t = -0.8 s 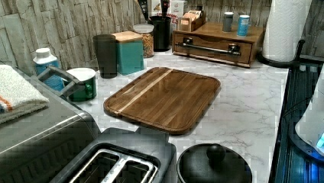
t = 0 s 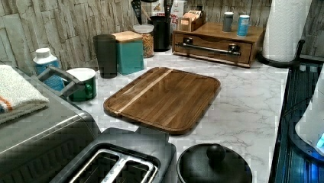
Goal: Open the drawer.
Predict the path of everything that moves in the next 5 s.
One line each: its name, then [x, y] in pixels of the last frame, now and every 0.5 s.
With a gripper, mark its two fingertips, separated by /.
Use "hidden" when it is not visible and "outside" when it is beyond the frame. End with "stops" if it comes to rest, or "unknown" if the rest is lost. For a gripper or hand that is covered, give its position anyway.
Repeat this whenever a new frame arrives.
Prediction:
robot gripper: [140, 24]/[167, 20] [161, 31]/[179, 27] [176, 32]/[188, 29] [182, 31]/[193, 27] [188, 47]/[196, 39] [190, 49]/[198, 42] [189, 51]/[198, 43] [190, 54]/[199, 46] [194, 60]/[203, 51] [196, 63]/[205, 54] [195, 65]/[203, 56]

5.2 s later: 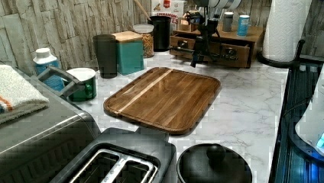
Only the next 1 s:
wooden drawer with metal handle: [213, 48] [206, 53] [202, 56]
robot gripper: [193, 67]/[201, 58] [181, 75]/[192, 66] [176, 81]/[187, 72]

